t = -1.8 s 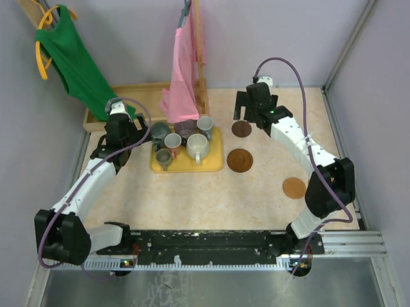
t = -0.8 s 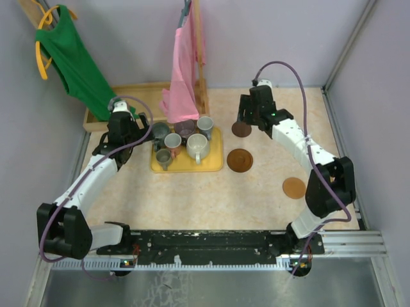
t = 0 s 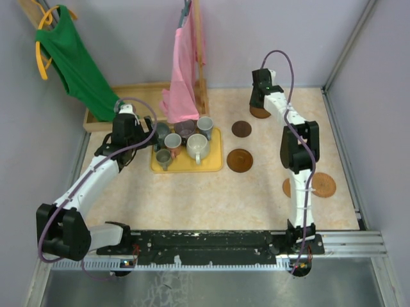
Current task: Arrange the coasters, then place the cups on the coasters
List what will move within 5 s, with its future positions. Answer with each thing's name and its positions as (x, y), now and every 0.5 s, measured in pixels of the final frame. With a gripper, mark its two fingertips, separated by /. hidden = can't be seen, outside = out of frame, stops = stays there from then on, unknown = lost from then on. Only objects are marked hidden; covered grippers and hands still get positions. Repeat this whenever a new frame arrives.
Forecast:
brown wooden coaster: (260, 109) (260, 109) (261, 109) (264, 116) (270, 126) (274, 130) stops
robot's right gripper: (255, 106)/(258, 106) (260, 109)/(262, 110) (261, 110)/(263, 110) (264, 115)/(266, 116) (270, 128)/(273, 128) (275, 130)/(277, 131) (277, 130)/(280, 131) (291, 135)/(294, 137) (305, 152)/(308, 153) (307, 149)/(309, 151) (309, 138)/(311, 139)

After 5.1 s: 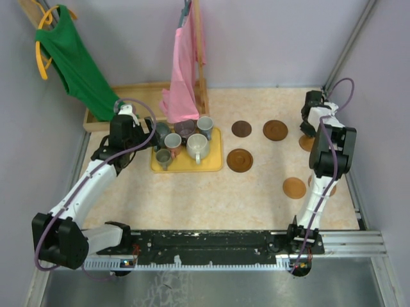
small light wooden coaster: (309, 143) (305, 135) (305, 131) (305, 130) (305, 130) (305, 130) (307, 131) (307, 131) (307, 131) hidden (307, 131)
robot's left gripper: (139, 140)/(159, 135) (140, 141)/(160, 136) (140, 140)/(160, 135) (140, 141)/(161, 136) (140, 140)/(161, 135) (140, 140)/(161, 135) (140, 140)/(160, 134) (140, 140)/(161, 134) (142, 140)/(162, 135) (150, 141)/(171, 138) (155, 141)/(175, 139)
robot's right gripper: (309, 136)/(311, 138) (309, 129)/(311, 131) (310, 126)/(312, 128) (312, 127)/(314, 128) (313, 128)/(315, 130) (314, 133)/(316, 134) (317, 134)/(319, 136) (313, 133)/(315, 135) (297, 121)/(300, 122) (291, 151)/(293, 153) (287, 178)/(290, 180)

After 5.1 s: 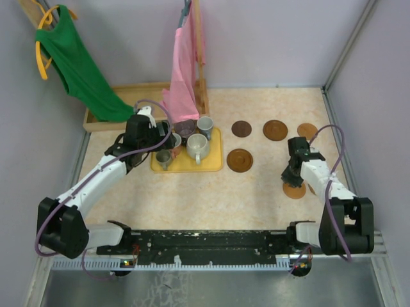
light wooden coaster: (294, 188) (291, 184) (286, 178) (275, 168) (274, 165) (275, 164) stops
robot's right gripper: (287, 183)/(289, 184) (285, 182)/(287, 183) (277, 170)/(279, 171) (267, 160)/(269, 161) (268, 156)/(271, 157) (273, 154)/(275, 155) (275, 153)/(277, 154) (279, 147)/(282, 149) (308, 166)/(310, 168) (321, 181)/(322, 183) (319, 181)/(321, 183)

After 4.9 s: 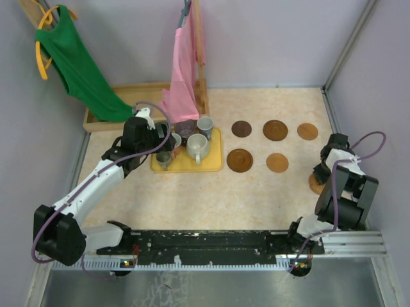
woven rattan coaster: (322, 184) (319, 175) (317, 169) (317, 165) (317, 163) stops
robot's right gripper: (319, 182)/(321, 184) (317, 174)/(318, 176) (312, 167)/(314, 169) (313, 163)/(315, 165) (313, 162)/(315, 164) (313, 161)/(315, 163) (312, 150)/(314, 152) (278, 138)/(281, 140) (243, 155)/(245, 155) (239, 158)/(241, 158) (241, 159)/(243, 159)

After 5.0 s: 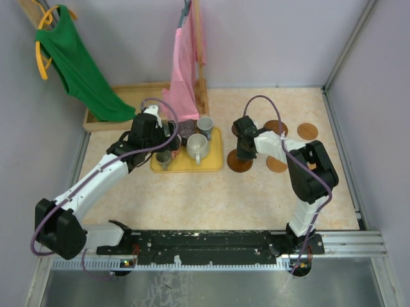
robot's left gripper: (158, 142)/(179, 141) (158, 142)/(179, 141) (158, 142)/(180, 141) (158, 143)/(180, 141) (159, 143)/(180, 141) (159, 137)/(181, 136) (152, 138)/(174, 136) (148, 145)/(170, 143) stops
robot's right gripper: (241, 159)/(243, 159) (244, 159)/(246, 160) (248, 161)/(250, 161) (248, 161)/(250, 161) (247, 155)/(249, 155) (245, 144)/(249, 145) (231, 139)/(236, 139) (214, 133)/(218, 133) (209, 135)/(213, 135) stops

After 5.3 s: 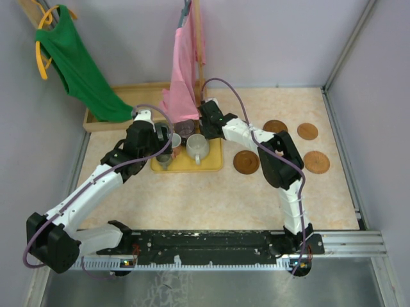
robot's left gripper: (148, 145)/(171, 143) (149, 145)/(171, 143) (150, 145)/(172, 143) (150, 145)/(172, 143) (153, 148)/(175, 147) (155, 149)/(177, 148) stops
robot's right gripper: (209, 136)/(210, 135) (211, 136)/(212, 136) (213, 130)/(215, 130) (236, 125)/(238, 125) (282, 125)/(284, 126) (306, 130)/(307, 130) (307, 132)/(309, 133) (308, 134)/(310, 135) (307, 139)/(309, 139) (308, 137)/(310, 138) (310, 132)/(311, 133)

